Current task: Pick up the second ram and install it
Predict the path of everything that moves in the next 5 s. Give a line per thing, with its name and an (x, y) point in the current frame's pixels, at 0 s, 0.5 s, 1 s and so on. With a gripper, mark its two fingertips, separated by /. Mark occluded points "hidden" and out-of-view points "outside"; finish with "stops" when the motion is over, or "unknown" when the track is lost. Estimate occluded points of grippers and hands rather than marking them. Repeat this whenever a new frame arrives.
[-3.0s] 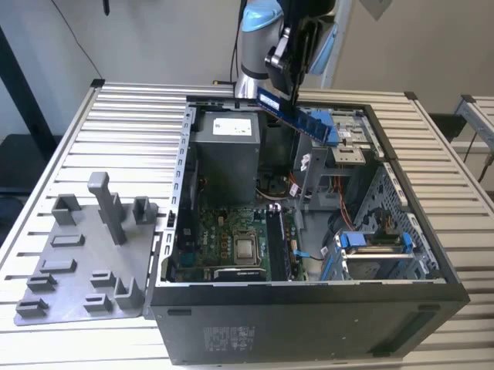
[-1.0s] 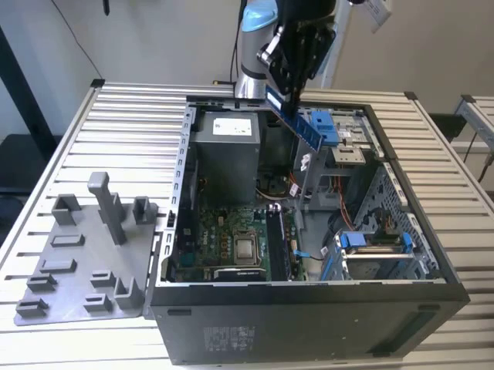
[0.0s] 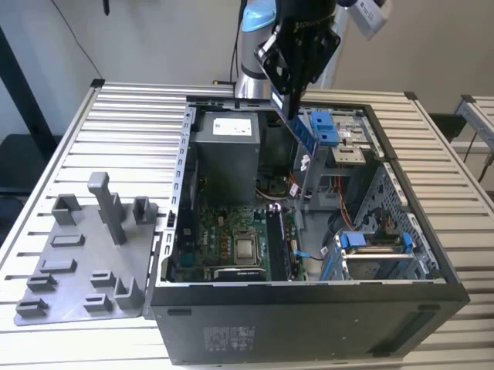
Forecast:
blue RAM stick: (293, 122) (293, 123) (293, 125) (293, 126) (293, 127) (293, 129) (293, 129) (293, 131) (293, 133) (292, 136) (292, 140)
black two-finger gripper: (289, 118)/(294, 116) (289, 119)/(295, 117) (289, 120)/(295, 118) (289, 120)/(296, 119) (289, 121)/(296, 120) (289, 122)/(296, 121) (289, 122)/(296, 122) (289, 124)/(296, 123) (289, 126)/(296, 125) (289, 129)/(295, 128) (289, 133)/(295, 132)

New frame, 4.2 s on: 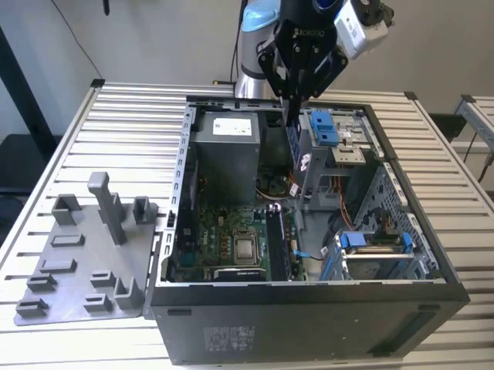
blue RAM stick: (293, 133) (292, 137) (291, 142) (291, 146) (290, 149) (290, 152) (289, 154) (289, 156) (288, 158) (288, 160) (287, 163)
black two-finger gripper: (289, 126)/(296, 126) (289, 130)/(295, 130) (288, 134)/(295, 134) (288, 138)/(294, 138) (287, 140)/(293, 140) (287, 143)/(293, 143) (286, 145)/(293, 145) (286, 147)/(292, 147) (285, 149)/(291, 149) (285, 151)/(291, 151) (284, 154)/(290, 154)

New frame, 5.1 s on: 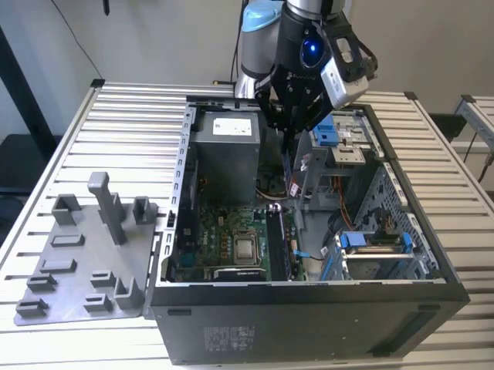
blue RAM stick: (287, 163) (287, 167) (286, 171) (286, 175) (286, 180) (285, 186) (285, 192) (284, 198) (284, 204) (283, 210) (283, 215)
black two-finger gripper: (284, 154)/(290, 154) (283, 157)/(290, 157) (283, 162)/(289, 162) (283, 166)/(289, 166) (283, 171)/(289, 171) (282, 177)/(288, 177) (282, 183)/(288, 183) (281, 189)/(287, 189) (281, 195)/(287, 195) (280, 200)/(286, 200) (280, 206)/(286, 206)

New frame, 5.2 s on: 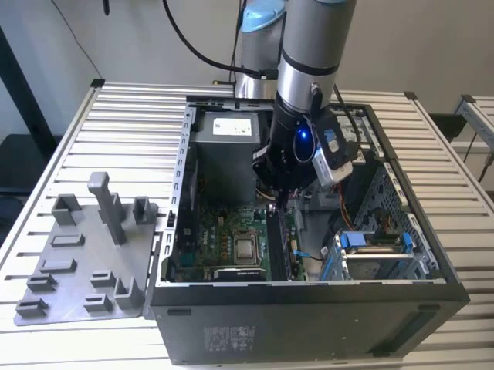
blue RAM stick: (283, 217) (283, 223) (282, 228) (281, 232) (279, 236) (277, 239) (275, 240) (275, 241) stops
black two-finger gripper: (279, 208)/(286, 208) (279, 214)/(285, 214) (279, 218)/(284, 218) (278, 223)/(283, 223) (276, 227)/(282, 227) (274, 230)/(280, 230) (273, 232)/(278, 232) (273, 232)/(278, 232) stops

